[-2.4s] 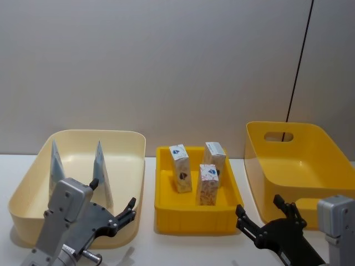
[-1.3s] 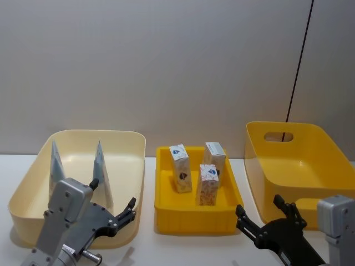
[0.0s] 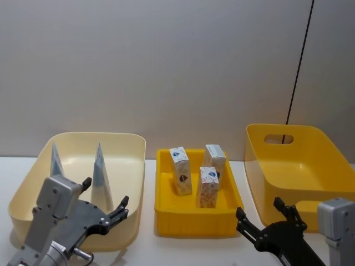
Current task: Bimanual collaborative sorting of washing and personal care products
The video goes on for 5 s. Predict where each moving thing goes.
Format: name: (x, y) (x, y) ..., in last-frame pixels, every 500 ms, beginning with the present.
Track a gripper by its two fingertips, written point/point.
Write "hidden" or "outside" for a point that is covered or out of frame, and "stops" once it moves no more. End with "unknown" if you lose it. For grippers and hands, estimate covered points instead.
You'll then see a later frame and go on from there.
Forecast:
blue and white tube: (101, 182) (101, 182) (101, 182) (101, 182) (101, 181) (102, 178) (109, 167) (115, 156) (136, 150) (166, 161) (181, 170)
robot's left gripper: (90, 178)/(125, 196) (83, 173)/(118, 189) (78, 171)/(112, 185) (82, 168)/(115, 181) (89, 164)/(116, 175) (97, 165)/(110, 171) (103, 155)/(111, 159) (115, 137)/(123, 142) (138, 129)/(145, 136) (168, 141)/(174, 148) (186, 153)/(191, 160)

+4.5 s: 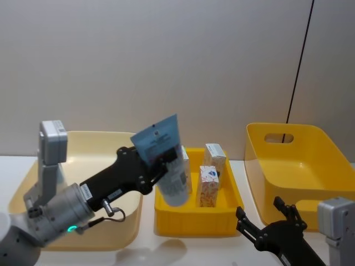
blue and white tube: (166, 161) (181, 170) (185, 174) (186, 175) (186, 178) (187, 178) (187, 178) (187, 179) (187, 180) (206, 168) (253, 139)
robot's left gripper: (168, 141)/(174, 148) (186, 153)/(191, 160) (190, 156)/(196, 163) (191, 157)/(197, 164) (191, 158)/(197, 165) (191, 158)/(197, 165) (191, 158)/(197, 165) (191, 158)/(197, 165) (189, 153)/(202, 168) (184, 148)/(207, 175) (184, 148)/(207, 175)
robot's right gripper: (239, 209)/(276, 199) (239, 209)/(276, 199) (237, 212)/(272, 200) (230, 221)/(262, 202) (214, 218)/(244, 194) (195, 211)/(225, 185) (177, 211)/(206, 183) (172, 206)/(193, 186) (172, 204)/(189, 187) (191, 188)/(208, 174) (232, 155)/(251, 145)

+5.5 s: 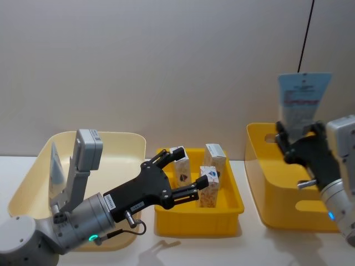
blue and white tube: (301, 110) (309, 118) (317, 127) (326, 136) (316, 167) (305, 177) (295, 178) stops
robot's left gripper: (184, 148)/(207, 175) (184, 148)/(207, 175) (184, 148)/(207, 175) (184, 148)/(207, 175) (184, 148)/(207, 175) (184, 148)/(207, 175) (184, 148)/(207, 175) (184, 148)/(207, 175) (174, 155)/(199, 181) (155, 166)/(184, 189) (134, 173)/(165, 195)
robot's right gripper: (282, 122)/(304, 114) (325, 115)/(349, 110) (332, 135)/(354, 130) (313, 154)/(334, 149) (298, 162)/(332, 155) (295, 165)/(331, 158) (294, 157)/(332, 151) (300, 131)/(340, 127) (301, 124)/(341, 120) (279, 152)/(319, 146) (255, 185)/(293, 176)

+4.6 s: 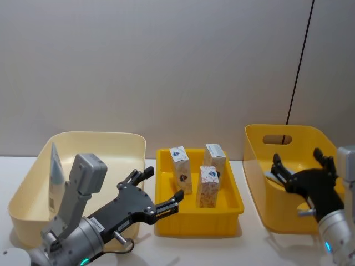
pink floral carton: (207, 187) (207, 187) (207, 187) (207, 187) (207, 187) (207, 187) (207, 187) (207, 187) (207, 186) (206, 182) (209, 169)
robot's left gripper: (151, 167)/(180, 190) (129, 175)/(161, 196) (104, 180)/(139, 199) (96, 181)/(132, 200) stops
robot's right gripper: (275, 158)/(314, 152) (251, 191)/(288, 182) (239, 209)/(276, 199) (239, 209)/(276, 199) (233, 201)/(269, 191) (219, 187)/(253, 178) (205, 179)/(238, 171) (194, 180)/(226, 172) (194, 180)/(218, 174) (199, 179)/(213, 176) (201, 161)/(215, 158)

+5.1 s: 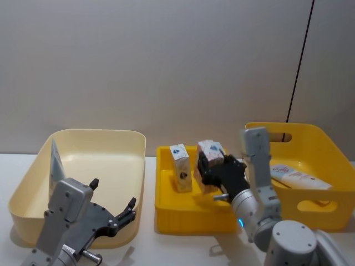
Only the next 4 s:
pink floral carton: (209, 166) (232, 126) (286, 104) (317, 117) (315, 149) (303, 177) (304, 199) stops
robot's right gripper: (203, 155)/(218, 152) (230, 110)/(246, 109) (288, 86)/(306, 85) (320, 104)/(338, 104) (312, 136)/(330, 136) (297, 155)/(317, 155) (286, 162)/(321, 161) (287, 156)/(324, 155) (293, 135)/(331, 135)

